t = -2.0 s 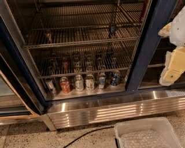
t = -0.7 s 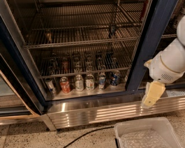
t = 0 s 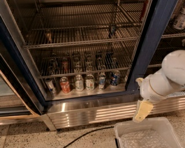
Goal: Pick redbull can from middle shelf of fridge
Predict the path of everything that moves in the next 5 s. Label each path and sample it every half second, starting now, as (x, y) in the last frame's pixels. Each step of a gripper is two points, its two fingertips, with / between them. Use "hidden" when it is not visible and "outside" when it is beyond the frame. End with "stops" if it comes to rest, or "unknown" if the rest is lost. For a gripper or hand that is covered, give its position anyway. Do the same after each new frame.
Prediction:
gripper with yellow fingers: (135, 121)/(136, 80) (132, 118)/(134, 78) (128, 114)/(133, 77) (115, 101)/(125, 68) (102, 88)/(117, 59) (99, 83)/(116, 56) (97, 82)/(115, 57) (92, 77)/(113, 54) (90, 66)/(114, 48) (91, 55)/(117, 42) (92, 47)/(119, 40)

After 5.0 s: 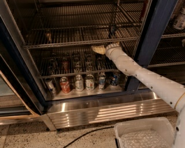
gripper with yellow fingers: (92, 47)/(119, 40) (92, 45)/(120, 40) (91, 45)/(118, 39) (90, 44)/(116, 38) (91, 42)/(117, 36) (92, 38)/(118, 34) (94, 34)/(119, 31) (97, 33)/(121, 30) (98, 32)/(123, 30) (100, 31)/(123, 29) (103, 30)/(120, 29)

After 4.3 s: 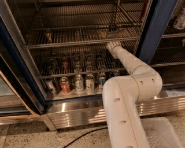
Red Bull can: (112, 31) (112, 31) (112, 31) (112, 31) (112, 31) (112, 31) (112, 31) (112, 33) (112, 36) (111, 37) (109, 38)
gripper with yellow fingers: (99, 32)/(124, 29) (102, 31)/(121, 29) (105, 30)/(118, 29) (107, 29)/(116, 29) (107, 29)/(116, 29) (107, 29)/(116, 29) (107, 29)/(116, 29) (108, 31)/(117, 30) (107, 34)/(117, 32) (105, 35)/(116, 33) (103, 36)/(114, 34)

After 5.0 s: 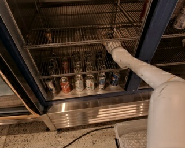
Red Bull can: (109, 38) (108, 39) (107, 39) (106, 41) (102, 45) (99, 49) (98, 52) (98, 53) (95, 55) (93, 60) (91, 65)
gripper with yellow fingers: (103, 36)/(114, 34) (103, 37)/(113, 34) (102, 37)/(113, 34) (100, 38)/(111, 36) (97, 42)/(108, 39) (93, 46)/(105, 42) (92, 48)/(104, 45) (92, 49)/(104, 45) (89, 53)/(100, 47) (87, 59)/(99, 52) (85, 64)/(97, 57)

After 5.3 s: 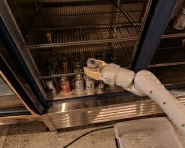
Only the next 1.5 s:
Red Bull can: (90, 69) (89, 72) (89, 75) (88, 77)
gripper with yellow fingers: (84, 68)/(97, 60) (83, 73)/(95, 63) (81, 77)/(94, 66) (81, 80)/(93, 69)

